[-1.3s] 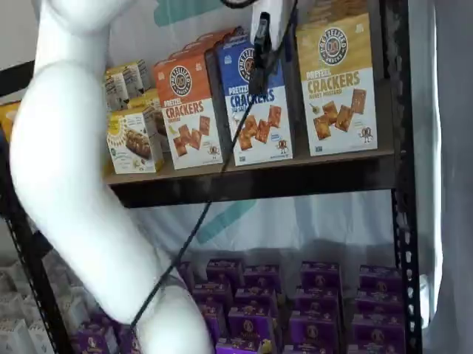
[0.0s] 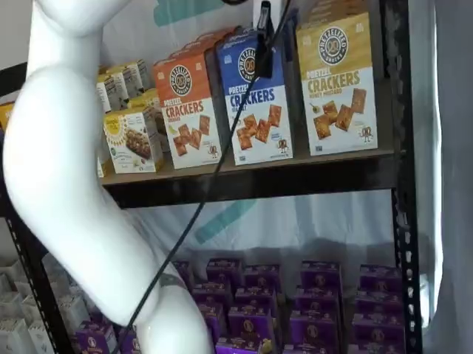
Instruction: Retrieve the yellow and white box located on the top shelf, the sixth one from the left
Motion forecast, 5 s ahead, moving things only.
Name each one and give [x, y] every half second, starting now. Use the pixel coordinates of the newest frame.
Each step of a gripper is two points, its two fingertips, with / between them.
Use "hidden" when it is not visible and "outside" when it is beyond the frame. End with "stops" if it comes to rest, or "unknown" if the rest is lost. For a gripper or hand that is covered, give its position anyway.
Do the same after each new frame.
black two-finger gripper: [262, 77]/[269, 77] [279, 62]/[284, 62] [290, 54]/[295, 55] [297, 52]/[301, 53] [304, 50]/[308, 51] [309, 48]/[312, 49] [313, 46]/[316, 47] [317, 45]/[320, 46] [320, 50]/[323, 50] [321, 54]/[323, 51] [321, 56]/[323, 51]

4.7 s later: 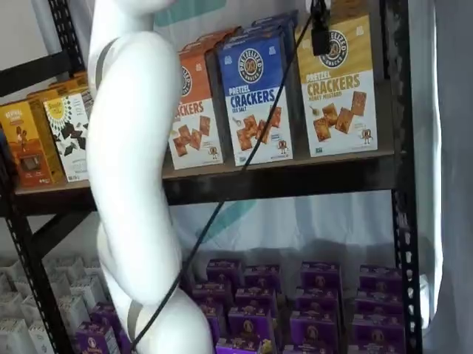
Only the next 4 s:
yellow and white pretzel crackers box: [338, 88] [337, 88] [337, 88] [337, 86] [334, 79] [324, 85] [306, 106] [285, 126] [270, 142]
black two-finger gripper: [321, 55]/[323, 50] [321, 57]/[323, 52] [321, 59]/[322, 54] [320, 57]/[322, 52] [318, 51]/[320, 46] [306, 56]/[309, 51] [286, 77]/[289, 72] [263, 97]/[267, 91] [247, 115]/[252, 108]

